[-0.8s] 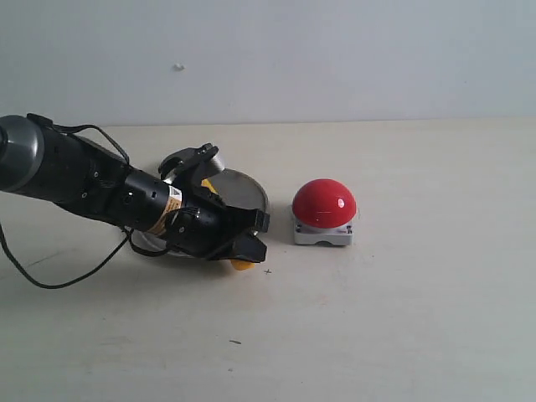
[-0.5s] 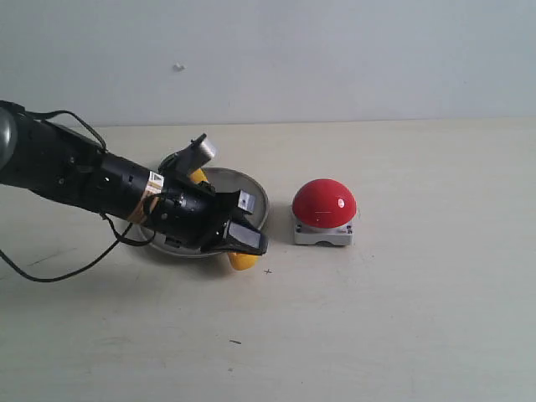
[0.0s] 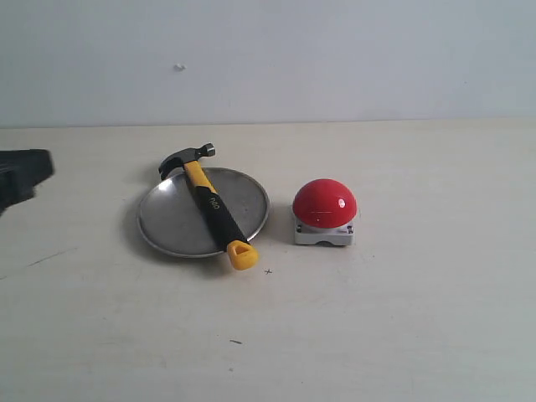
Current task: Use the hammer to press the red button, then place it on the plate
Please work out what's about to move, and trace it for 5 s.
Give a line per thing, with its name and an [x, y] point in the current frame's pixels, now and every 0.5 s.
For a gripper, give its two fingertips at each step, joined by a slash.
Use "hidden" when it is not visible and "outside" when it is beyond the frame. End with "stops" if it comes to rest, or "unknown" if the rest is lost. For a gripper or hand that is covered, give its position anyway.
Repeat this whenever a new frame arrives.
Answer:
robot's left gripper: [53, 159]/[53, 159] outside outside outside outside outside stops

